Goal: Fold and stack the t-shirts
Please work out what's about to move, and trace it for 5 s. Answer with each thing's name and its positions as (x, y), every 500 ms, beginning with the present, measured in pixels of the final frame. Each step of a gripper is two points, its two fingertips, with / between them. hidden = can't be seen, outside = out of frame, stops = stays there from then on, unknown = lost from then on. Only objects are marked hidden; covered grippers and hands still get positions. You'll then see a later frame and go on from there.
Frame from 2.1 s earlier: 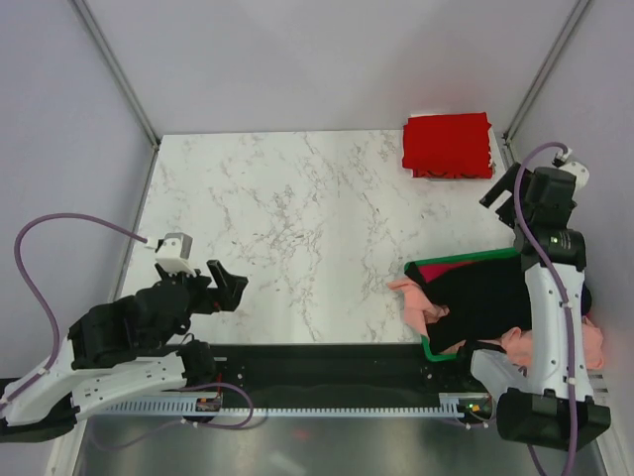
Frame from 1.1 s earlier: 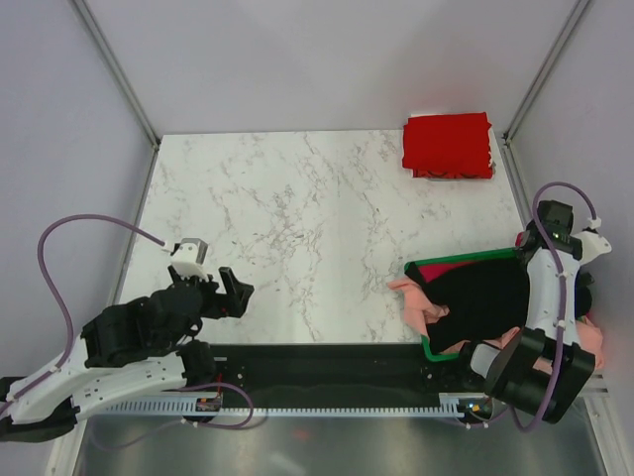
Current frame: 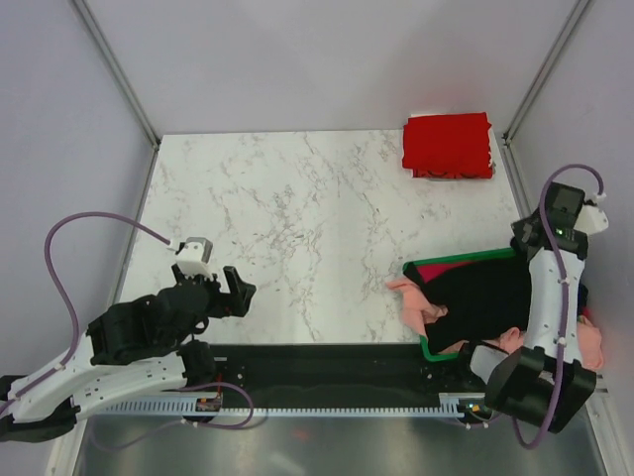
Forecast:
black t-shirt: (494, 297) (398, 219) (318, 213) (319, 245) (319, 245) (321, 227) (324, 203) (333, 186) (374, 202) (299, 191) (282, 225)
salmon pink t-shirt: (497, 326) (462, 310) (456, 305) stops
magenta t-shirt: (494, 278) (481, 246) (474, 235) (475, 234) (475, 234) (474, 235) stops
green plastic bin: (486, 300) (450, 287) (439, 281) stops
robot's left gripper: (221, 283)/(254, 286) (217, 282)/(249, 283) (226, 282)/(259, 285) (286, 300)/(313, 309) (295, 308)/(317, 317) (302, 303)/(311, 306) (295, 249)/(295, 249) (152, 168)/(152, 168) (88, 169)/(88, 169) (184, 69)/(184, 69) (182, 188)/(210, 182)
robot's right gripper: (520, 233)/(520, 233) (356, 47)/(356, 47) (376, 145)/(376, 145) (375, 172)/(375, 172) (383, 179)/(383, 179) (389, 186)/(389, 186) (403, 157)/(403, 157) (524, 88)/(524, 88) (568, 81)/(568, 81) (389, 22)/(389, 22) (386, 142)/(415, 143)

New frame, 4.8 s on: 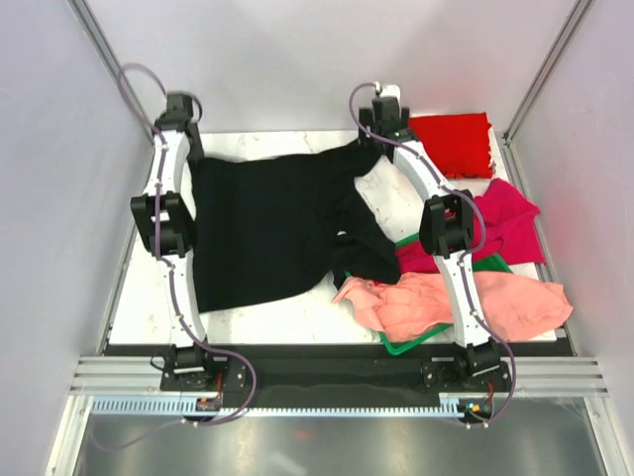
salmon pink t-shirt: (456, 305) (456, 305) (456, 307) (470, 317) (472, 319) (494, 316) (510, 313) stops
magenta t-shirt: (470, 237) (470, 237) (472, 236) (487, 252) (498, 256) (518, 257) (525, 258) stops
green plastic bin: (439, 281) (439, 281) (439, 281) (467, 295) (474, 298) (499, 292) (508, 289) stops
robot's left gripper: (184, 161)/(197, 159) (181, 195)/(211, 185) (209, 257)/(234, 243) (205, 257)/(229, 242) (203, 253)/(227, 238) (202, 253)/(227, 238) (202, 253)/(226, 238) (196, 243)/(220, 229) (198, 249)/(223, 235) stops
robot's right gripper: (368, 133)/(396, 133) (410, 146)/(443, 157) (460, 260)/(480, 286) (524, 279)/(527, 313) (408, 214)/(432, 233) (354, 302)/(385, 308) (394, 270)/(420, 283) (357, 212)/(385, 221) (313, 209)/(338, 209) (323, 217)/(335, 215) (346, 200)/(346, 200)

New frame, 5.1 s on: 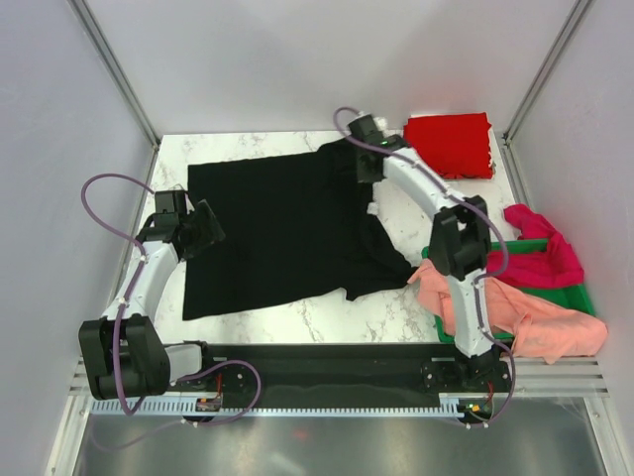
black t-shirt: (284, 228) (302, 225) (302, 225) (301, 219) (294, 213) (294, 213) (294, 213) (294, 213) (294, 213) (296, 216) (303, 225)
robot's left gripper: (200, 249)/(224, 235) (202, 252)/(226, 238) (210, 259)/(231, 243) (196, 235)/(214, 219) (186, 234)/(204, 215) (161, 272)/(175, 246) (171, 298)/(178, 271) (170, 295)/(174, 271) (170, 275)/(175, 256) (175, 266)/(175, 266) (171, 262)/(171, 262)
robot's right gripper: (373, 180)/(373, 180) (421, 170)/(446, 172) (357, 203)/(380, 206) (340, 195)/(360, 198) (325, 182)/(347, 184) (342, 231)/(363, 235) (362, 290)/(381, 298) (360, 299)/(372, 305) (366, 298)/(366, 298) (380, 292)/(380, 292) (395, 295)/(395, 295)

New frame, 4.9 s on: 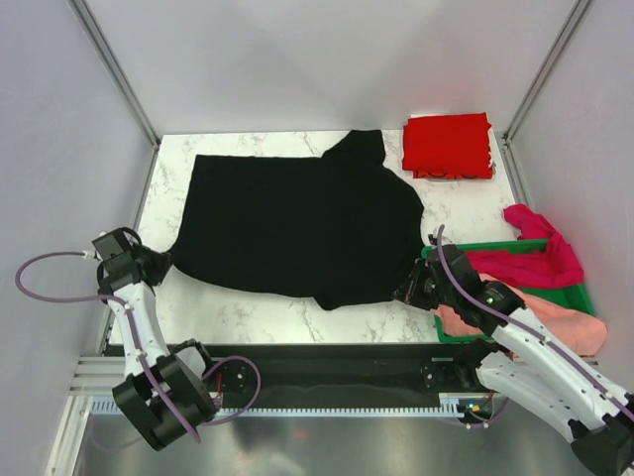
black t-shirt: (303, 224) (305, 229) (302, 208) (302, 208) (305, 206) (305, 206) (305, 206) (304, 207) (296, 215) (287, 226) (287, 226)
robot's left gripper: (169, 261)/(169, 261) (174, 264)/(174, 264) (165, 237)/(165, 237) (179, 222)/(179, 222) (182, 218)/(196, 197) (196, 260)/(208, 241) (195, 255)/(207, 237) (198, 246)/(201, 241) (182, 263)/(182, 263) (170, 274)/(181, 243) (184, 260)/(206, 236)
robot's right gripper: (393, 296)/(393, 296) (399, 299)/(399, 299) (399, 239)/(399, 239) (395, 216)/(395, 216) (390, 199)/(418, 208) (379, 256)/(399, 267) (395, 242)/(413, 255) (390, 238)/(408, 251) (389, 240)/(409, 253) (391, 240)/(418, 251) (345, 160)/(373, 163)

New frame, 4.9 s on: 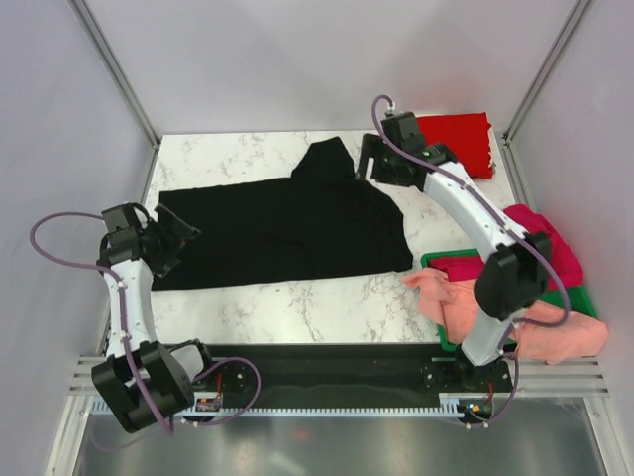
black t-shirt: (287, 226) (287, 226) (287, 226) (287, 226) (287, 226) (287, 226) (287, 226) (287, 226) (288, 226) (289, 226) (283, 238)
robot's left gripper: (178, 258)/(197, 232) (195, 260)/(219, 240) (206, 260)/(231, 243) (207, 262)/(233, 245) (199, 250)/(225, 233) (154, 190)/(170, 172) (157, 198)/(170, 185) (159, 197)/(170, 187) (168, 193)/(169, 192) (176, 196)/(176, 196) (180, 213)/(180, 213)
robot's right gripper: (358, 175)/(387, 180) (332, 157)/(355, 161) (337, 139)/(355, 145) (331, 145)/(339, 149) (335, 151)/(335, 151) (337, 153)/(337, 153) (337, 153)/(337, 153) (338, 153)/(338, 153) (339, 152)/(339, 152) (338, 149)/(338, 149) (339, 181)/(339, 181)

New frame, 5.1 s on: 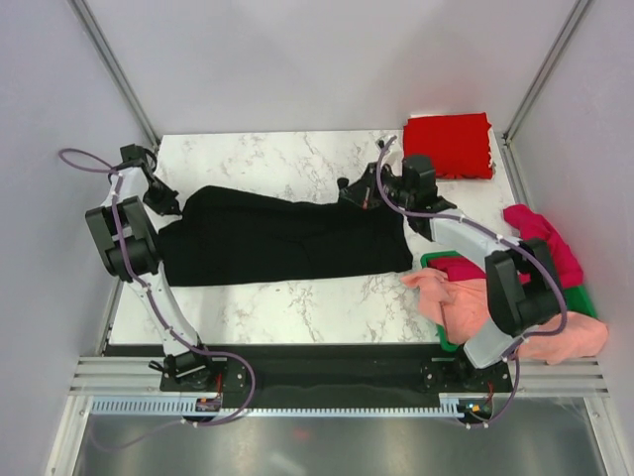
black t-shirt: (282, 240) (281, 244) (284, 247) (284, 249) (284, 249) (258, 226) (287, 237) (311, 248) stops
robot's left gripper: (179, 212)/(179, 212) (165, 201)/(165, 201) (150, 218)/(150, 218) (132, 247)/(148, 219) (186, 230)/(211, 212) (207, 254)/(231, 238) (304, 300)/(327, 284) (296, 257)/(322, 242) (257, 279)/(287, 268) (252, 339)/(279, 330) (255, 352)/(278, 342)
robot's right gripper: (341, 193)/(341, 193) (353, 232)/(353, 232) (363, 240)/(363, 240) (368, 253)/(390, 254) (344, 239)/(364, 246) (317, 176)/(333, 188) (308, 144)/(315, 159) (312, 139)/(321, 153) (321, 142)/(343, 150) (349, 352)/(372, 351) (336, 344)/(351, 345)

